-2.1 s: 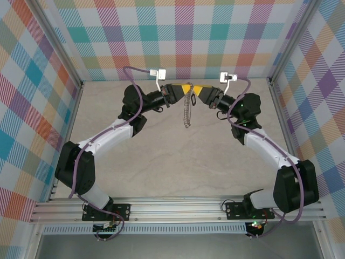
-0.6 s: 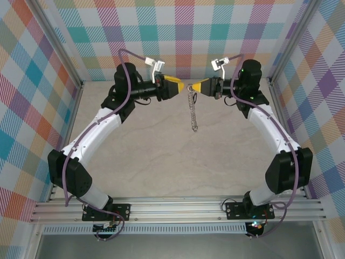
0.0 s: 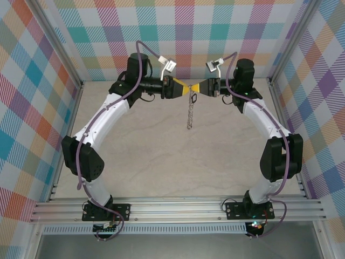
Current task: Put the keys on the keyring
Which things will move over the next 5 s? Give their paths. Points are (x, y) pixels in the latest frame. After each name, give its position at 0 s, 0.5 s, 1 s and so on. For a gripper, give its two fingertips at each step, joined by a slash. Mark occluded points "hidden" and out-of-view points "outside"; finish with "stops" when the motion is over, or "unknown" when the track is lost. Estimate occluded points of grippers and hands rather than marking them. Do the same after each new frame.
metal key organizer with rings: (190, 107) (190, 104) (190, 106) (189, 107) (189, 107) (190, 107) (190, 107) (189, 107) (188, 106) (186, 105) (183, 106)
robot's left gripper: (186, 87)/(188, 89) (187, 90)/(189, 91) (189, 88)/(190, 89) (191, 89)/(191, 89) (192, 90)/(192, 90) (189, 88)/(189, 88) stops
robot's right gripper: (192, 88)/(192, 88) (192, 88)/(192, 88) (192, 88)/(192, 88) (192, 88)/(192, 88) (194, 88)/(193, 88) (203, 90)/(205, 90) (205, 93)/(207, 94) (205, 94)/(207, 95) (193, 96)/(195, 95) (192, 97)/(192, 96) (191, 98)/(191, 98)

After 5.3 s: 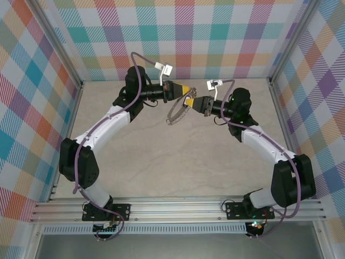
robot's left gripper: (189, 89)/(189, 89) (188, 90)/(188, 90) (185, 93)/(185, 93) (180, 89)/(180, 89) (179, 89)/(179, 89) (180, 90)/(180, 90) (182, 91)/(182, 91) stops
robot's right gripper: (187, 101)/(187, 101) (188, 102)/(191, 101) (195, 109)/(202, 108) (200, 112)/(212, 114) (203, 108)/(216, 111) (210, 99)/(224, 102) (220, 93)/(233, 97) (225, 91)/(237, 96) (231, 88)/(242, 95) (234, 86)/(244, 93) (224, 88)/(230, 96)

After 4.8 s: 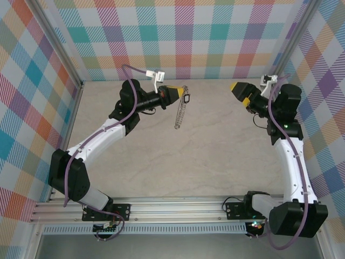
key with black tag: (187, 98) (188, 99) (189, 100) (188, 101) (187, 103) (185, 104) (184, 105) (188, 101) (188, 101) stops
robot's right gripper: (231, 86)/(238, 94) (200, 93)/(207, 99) (198, 95)/(202, 97) (189, 98)/(191, 99) (187, 102)/(188, 103) (185, 106)/(185, 106) (183, 107)/(183, 107) (186, 108)/(190, 108) (195, 106)/(203, 107) (196, 104)/(204, 107) (197, 101)/(205, 104)

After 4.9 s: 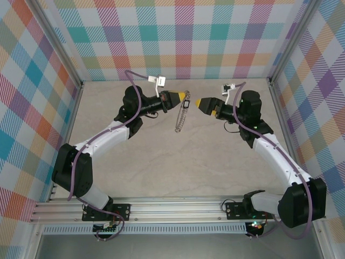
robot's left gripper: (184, 95)/(185, 95) (183, 93)/(183, 93) (183, 93)/(183, 93) (183, 93)/(183, 93) (183, 93)/(183, 93) (183, 93)/(183, 93) (183, 94)/(183, 94) (181, 95)/(183, 95) (176, 87)/(179, 89) (181, 94)/(182, 95) (182, 97)/(183, 98)
robot's right gripper: (197, 102)/(205, 105) (197, 94)/(201, 96) (191, 92)/(192, 93) (187, 93)/(188, 93) (185, 92)/(186, 92) (185, 93)/(185, 93) (185, 93)/(185, 93) (186, 96)/(186, 96) (188, 96)/(188, 96) (187, 100)/(187, 100) (187, 100)/(187, 100)

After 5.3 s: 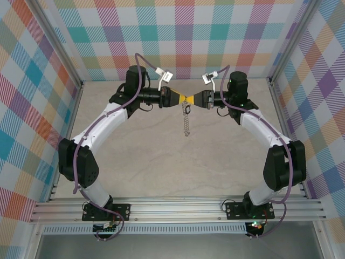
robot's right gripper: (187, 100)/(187, 100) (187, 100)/(187, 100) (190, 96)/(191, 96) (199, 99)/(200, 99) (191, 103)/(192, 102) (190, 103)/(190, 102) (189, 104)/(189, 104) (193, 103)/(194, 101) (190, 103)/(189, 101) (190, 107)/(190, 106) (190, 108)/(190, 108)

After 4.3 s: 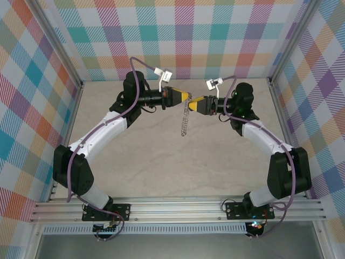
robot's left gripper: (188, 96)/(188, 96) (188, 95)/(188, 95) (187, 93)/(187, 93) (186, 94)/(186, 94) (186, 92)/(186, 92) (185, 92)/(185, 92) (186, 90)/(186, 90) (187, 90)/(187, 90) (187, 90)/(187, 90) (187, 90)/(187, 90) (181, 88)/(184, 91)
robot's right gripper: (190, 105)/(189, 104) (190, 108)/(190, 107) (190, 108)/(190, 108) (185, 110)/(185, 110) (195, 105)/(197, 103) (205, 96)/(208, 96) (196, 93)/(197, 94) (193, 91)/(194, 90) (190, 91)/(191, 91) (189, 92)/(190, 92) (195, 92)/(195, 92)

